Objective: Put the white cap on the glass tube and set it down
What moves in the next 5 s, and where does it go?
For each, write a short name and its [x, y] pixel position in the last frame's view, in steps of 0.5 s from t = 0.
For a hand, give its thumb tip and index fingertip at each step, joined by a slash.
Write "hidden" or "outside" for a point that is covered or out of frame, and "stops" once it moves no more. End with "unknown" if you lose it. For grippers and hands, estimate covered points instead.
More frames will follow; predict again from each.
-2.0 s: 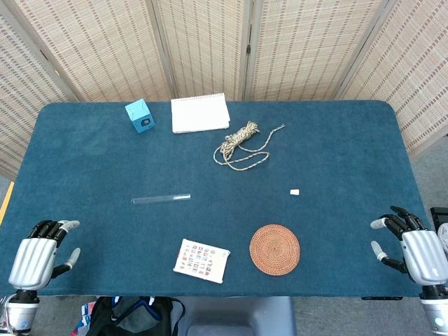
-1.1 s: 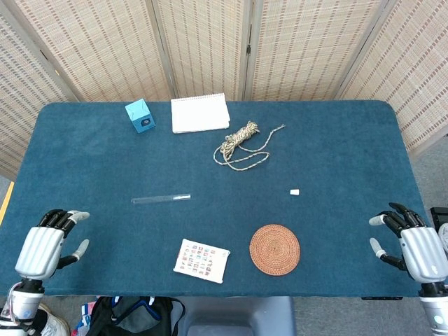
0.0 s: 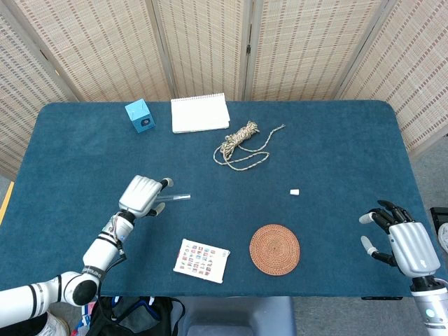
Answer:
clear glass tube: [161, 199] [161, 199] [161, 199] [161, 200] [161, 202] [161, 202] [160, 202] [158, 200] [156, 199] [155, 204] [155, 208]
left robot hand: [163, 204]/[171, 184] [169, 204]/[174, 186] [165, 206]/[169, 192] [167, 207]/[169, 194] [167, 207]/[169, 196] [166, 208]/[168, 197] [165, 207]/[167, 197] [163, 205]/[165, 195] [161, 203]/[162, 194] [160, 209]/[162, 199] [160, 213]/[162, 203]
right robot hand: [363, 238]/[361, 220] [366, 237]/[364, 220] [367, 237]/[365, 220] [368, 237]/[366, 221] [369, 238]/[367, 221] [369, 238]/[367, 222] [370, 238]/[367, 222] [369, 237]/[367, 220] [361, 224]/[356, 210] [335, 204]/[322, 200] [322, 200]/[309, 193]

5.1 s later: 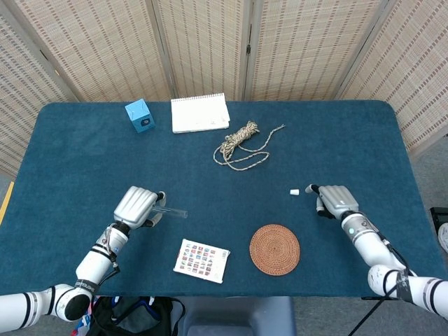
small white cap: [295, 192] [294, 192] [293, 191] [288, 190] stops
right robot hand: [319, 199]/[307, 191] [313, 198]/[302, 192] [307, 197]/[297, 192] [302, 195]/[291, 189] [300, 192]/[290, 183] [300, 187]/[293, 165] [294, 188]/[288, 170] [292, 195]/[289, 182] [290, 195]/[288, 185] [287, 194]/[286, 186] [284, 193]/[284, 185]

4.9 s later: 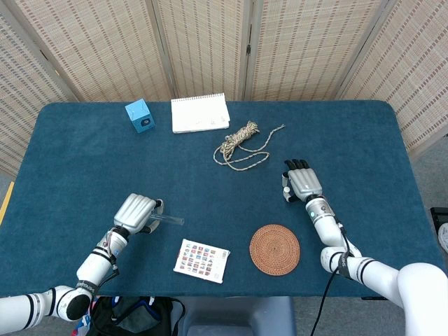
clear glass tube: [153, 216] [153, 215] [161, 210] [176, 209] [187, 210] [190, 210] [191, 211] [191, 212] [192, 213] [191, 212] [185, 210]
small white cap: [286, 190] [284, 189] [268, 186] [245, 190] [229, 199] [224, 203] [223, 203] [223, 204] [220, 205] [222, 209] [215, 209]
left robot hand: [158, 220]/[160, 212] [159, 219]/[161, 211] [168, 214]/[169, 205] [184, 213]/[185, 204] [194, 213]/[195, 204] [197, 214]/[198, 205] [200, 215]/[200, 205] [200, 215]/[200, 206] [201, 216]/[201, 207] [199, 216]/[200, 207] [190, 214]/[191, 205]
right robot hand: [285, 193]/[284, 186] [282, 191]/[282, 184] [267, 190]/[266, 181] [245, 195]/[243, 185] [231, 204]/[228, 194] [226, 207]/[222, 197] [225, 208]/[221, 198] [224, 209]/[221, 199] [221, 210]/[218, 200] [221, 211]/[227, 207] [230, 206]/[234, 202]

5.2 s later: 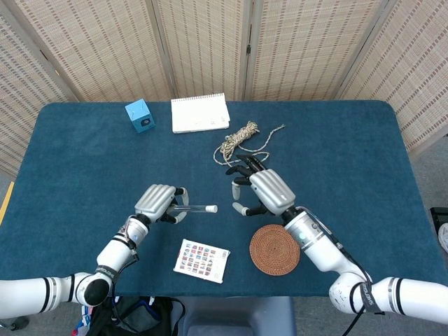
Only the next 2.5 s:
left robot hand: [186, 213]/[186, 204] [178, 210]/[181, 200] [186, 211]/[188, 202] [177, 206]/[182, 191] [140, 202]/[144, 182] [102, 206]/[104, 184]
right robot hand: [234, 204]/[237, 198] [257, 198]/[259, 192] [269, 196]/[271, 190] [283, 194]/[284, 188] [318, 196]/[316, 188] [344, 204]/[337, 190]

